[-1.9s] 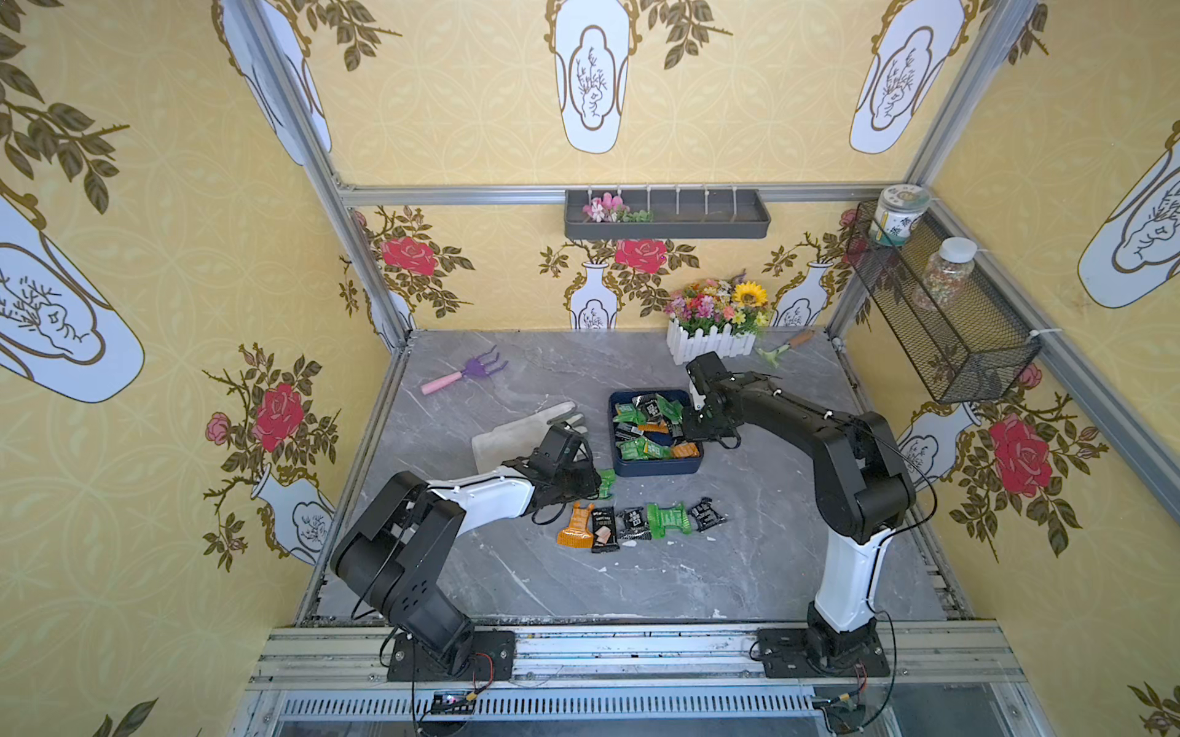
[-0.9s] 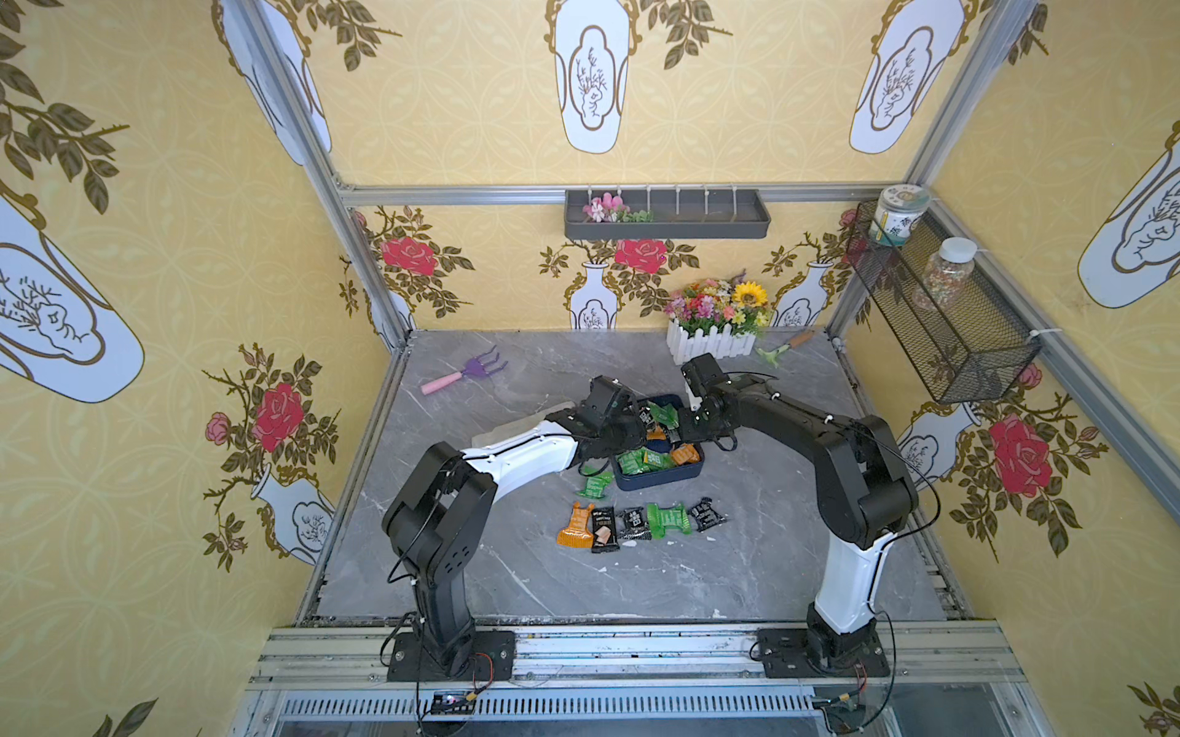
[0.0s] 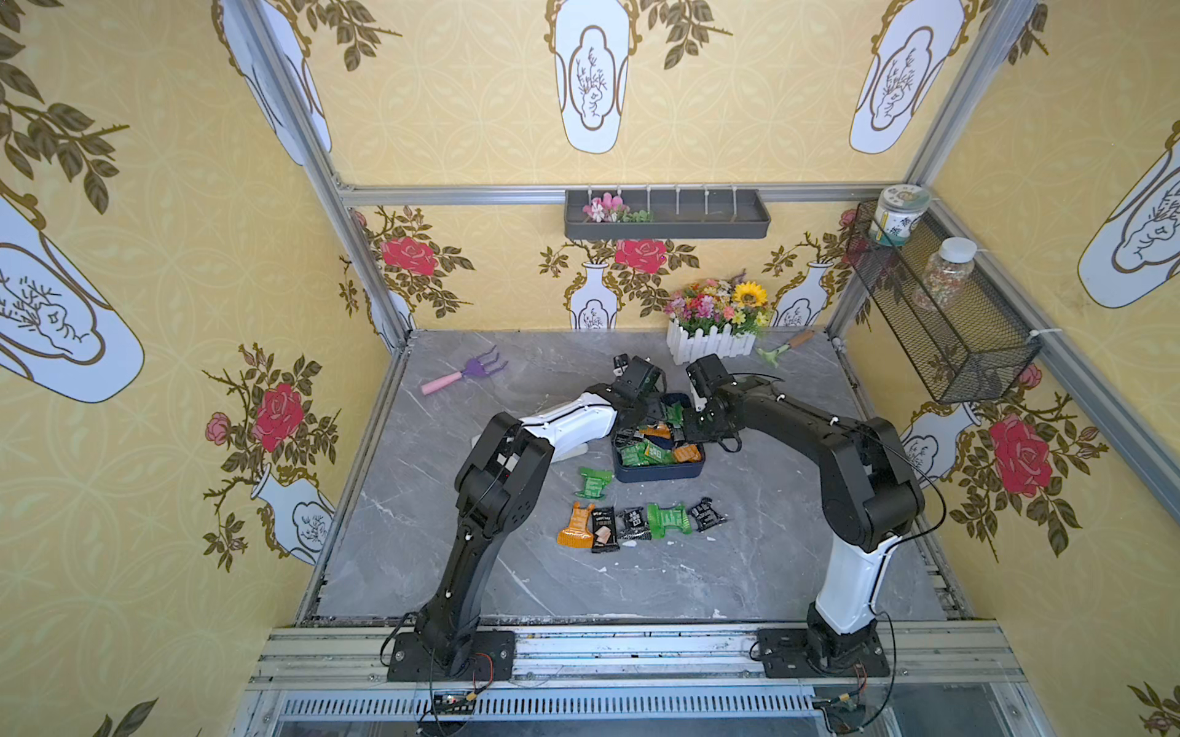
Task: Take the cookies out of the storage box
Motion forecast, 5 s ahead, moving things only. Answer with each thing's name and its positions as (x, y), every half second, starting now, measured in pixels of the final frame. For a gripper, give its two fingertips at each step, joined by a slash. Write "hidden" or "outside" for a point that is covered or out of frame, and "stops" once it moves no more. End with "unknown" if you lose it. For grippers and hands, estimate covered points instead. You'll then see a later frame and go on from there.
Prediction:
left gripper: (647, 422)/(662, 415) (651, 422)/(665, 416) (655, 422)/(665, 418) (655, 414)/(663, 411) (647, 415)/(655, 411) (621, 446)/(628, 440) (595, 476)/(601, 469) (581, 490)/(590, 478) (582, 485)/(593, 468) (587, 474)/(598, 456) (594, 467)/(605, 449)
right gripper: (688, 435)/(697, 435) (688, 435)/(697, 435) (688, 435)/(697, 435) (688, 435)/(697, 435) (690, 434)/(699, 434) (691, 428)/(701, 432) (693, 422)/(703, 430) (691, 420)/(703, 432) (682, 421)/(697, 433) (670, 422)/(688, 433) (663, 418)/(681, 427)

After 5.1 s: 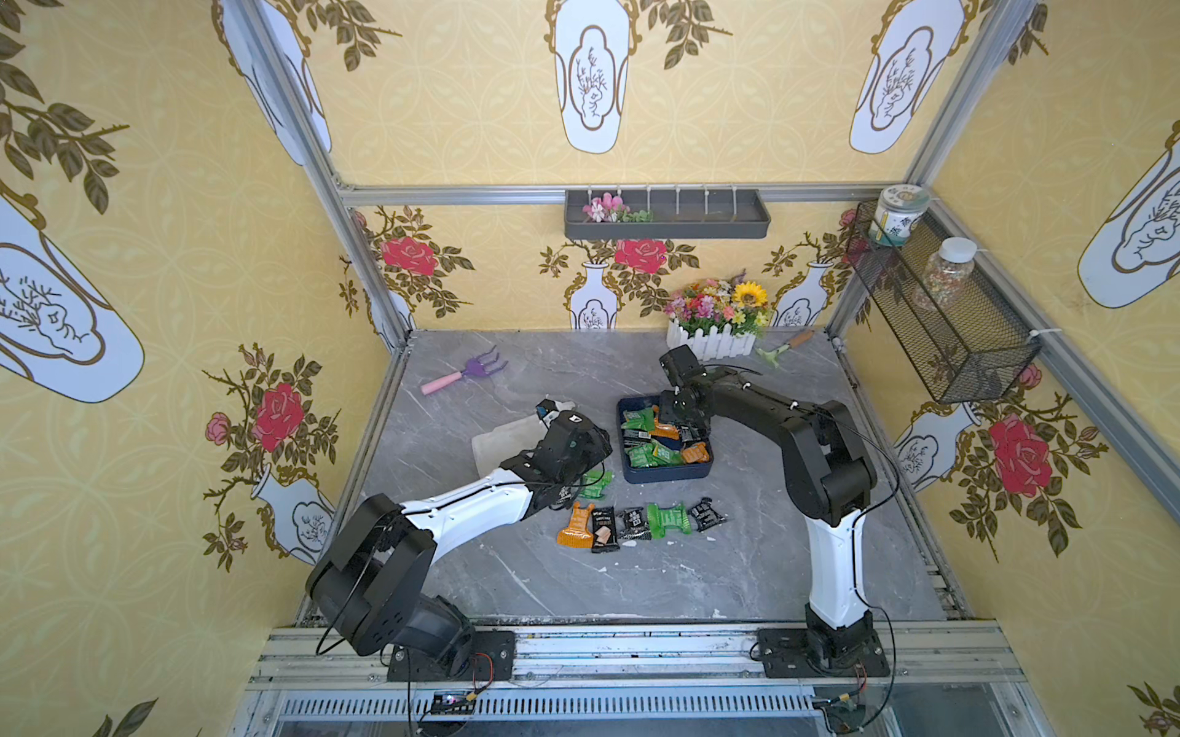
green cookie packet: (669, 420) (667, 418) (666, 418) (666, 413) (690, 481) (667, 571) (678, 574) stops
left gripper: (596, 466)/(607, 448) (597, 464)/(608, 448) (597, 464)/(608, 448) (597, 464)/(608, 448) (592, 464)/(603, 448) (590, 466)/(601, 448) (591, 465)/(602, 448) (594, 463)/(605, 447) (600, 462)/(610, 446) (613, 460)/(621, 446) (621, 458)/(628, 446)
right gripper: (662, 416)/(680, 426) (658, 416)/(677, 424) (662, 418)/(673, 422) (660, 411)/(671, 415) (684, 472)/(695, 479) (658, 562)/(671, 567) (664, 561)/(683, 566) (662, 517)/(682, 525) (653, 452)/(674, 461) (653, 436)/(676, 446) (656, 441)/(678, 450)

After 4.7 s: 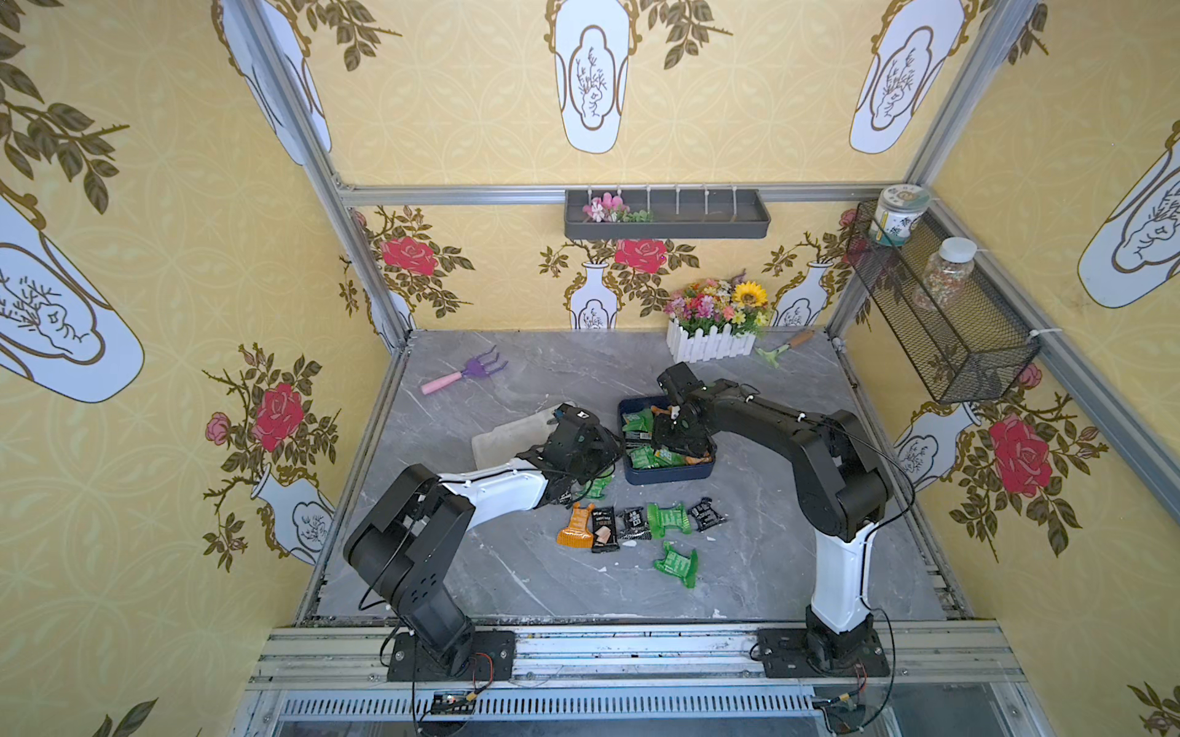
green cookie packet: (666, 455) (666, 455) (667, 455) (667, 456) (666, 457) (671, 448) (697, 457) (737, 484) (743, 499) stops
right gripper: (656, 442)/(678, 451) (656, 440)/(678, 449) (656, 437)/(678, 446) (657, 441)/(677, 450) (658, 448)/(675, 457) (666, 439)/(677, 444) (690, 447)/(701, 453) (727, 472)/(739, 478) (730, 484)/(747, 492) (717, 476)/(745, 489) (660, 439)/(684, 448)

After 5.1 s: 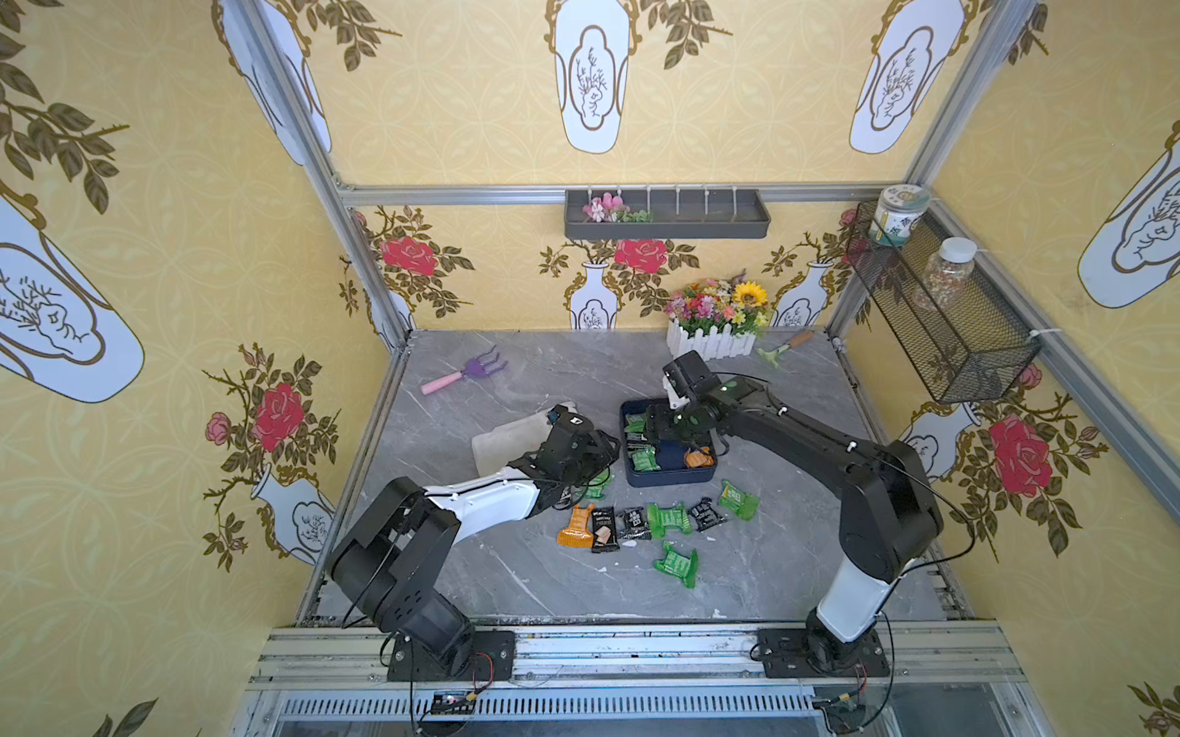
green cookie packet: (643, 459) (644, 460) (645, 461) (653, 462) (667, 459) (669, 446) (717, 516) (721, 553) (715, 571) stops
right gripper: (649, 435)/(673, 444) (642, 442)/(667, 451) (634, 450)/(660, 459) (643, 457)/(658, 461) (658, 450)/(671, 453) (662, 437)/(675, 440) (702, 506)/(715, 511) (707, 541)/(721, 546) (700, 548)/(716, 555) (675, 480)/(697, 488) (658, 427)/(680, 433)

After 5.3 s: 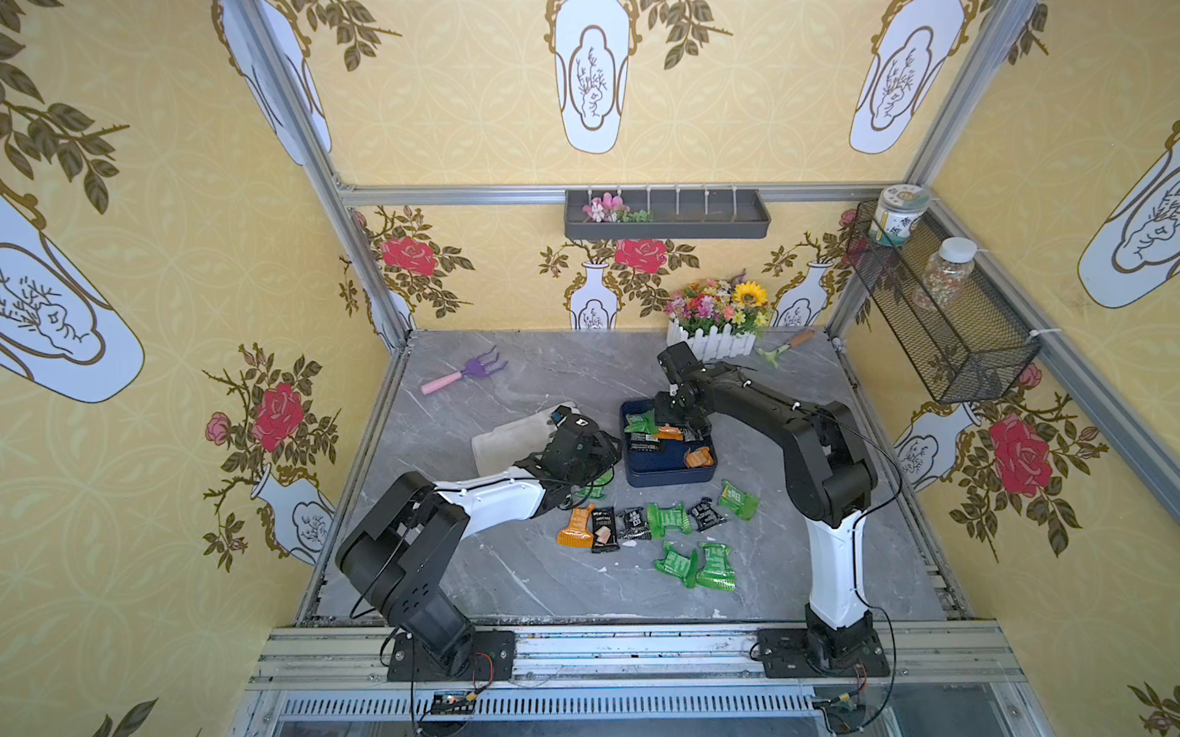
orange cookie packet: (669, 427) (669, 427) (671, 427) (673, 418) (685, 431) (727, 489) (740, 532) (751, 565) stops
right gripper: (658, 420)/(680, 426) (656, 420)/(678, 426) (664, 423)/(677, 425) (664, 412)/(677, 415) (675, 423)/(688, 427) (714, 479)/(727, 485) (727, 518)/(741, 525) (728, 537)/(743, 545) (681, 476)/(698, 486) (644, 428)/(661, 439) (645, 430)/(659, 444)

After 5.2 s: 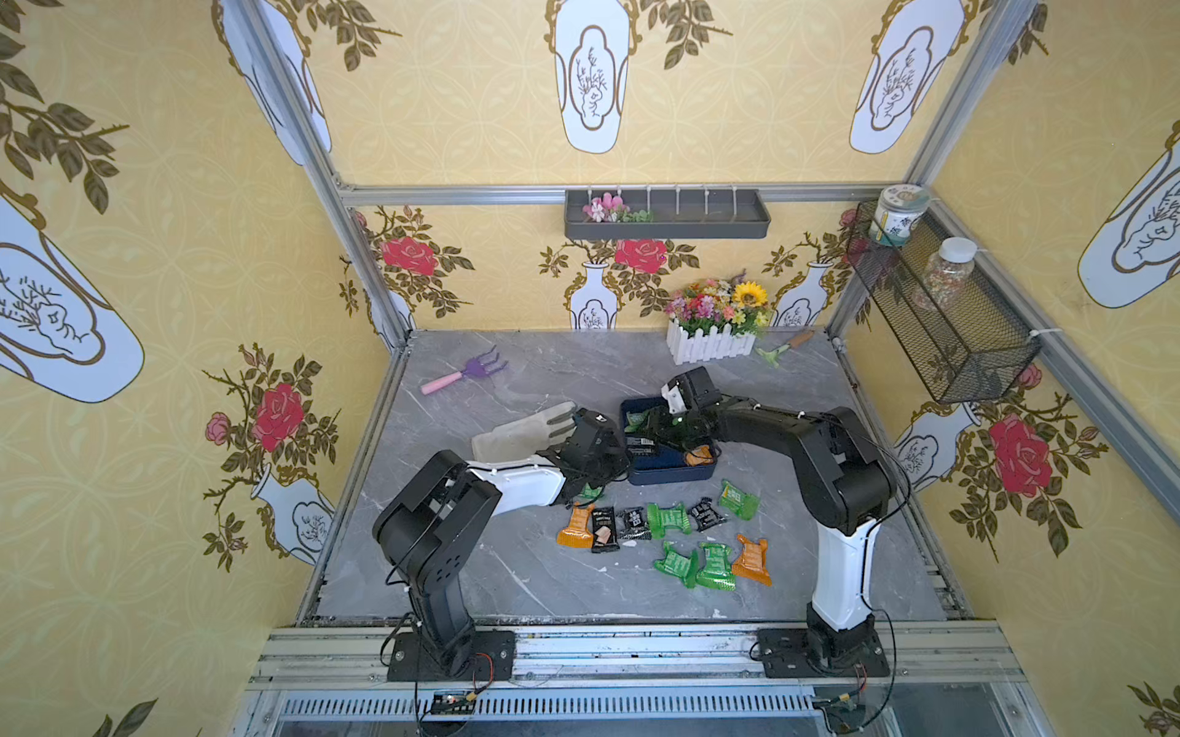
black cookie packet: (642, 444) (640, 448) (641, 449) (645, 444) (647, 459) (641, 520) (636, 556) stops
left gripper: (623, 472)/(631, 462) (623, 472)/(631, 462) (623, 471)/(631, 461) (622, 462)/(630, 453) (616, 454)/(624, 441) (603, 459)/(613, 443) (596, 462)/(607, 444) (600, 462)/(611, 444) (610, 461)/(618, 446) (620, 461)/(627, 450) (623, 462)/(629, 453)
right gripper: (645, 431)/(658, 446) (647, 437)/(656, 446) (649, 439)/(658, 447) (655, 434)/(662, 442) (660, 449)/(666, 457) (654, 507)/(661, 516) (649, 539)/(658, 551) (652, 515)/(665, 530) (660, 462)/(673, 477) (655, 428)/(668, 443) (649, 424)/(664, 439)

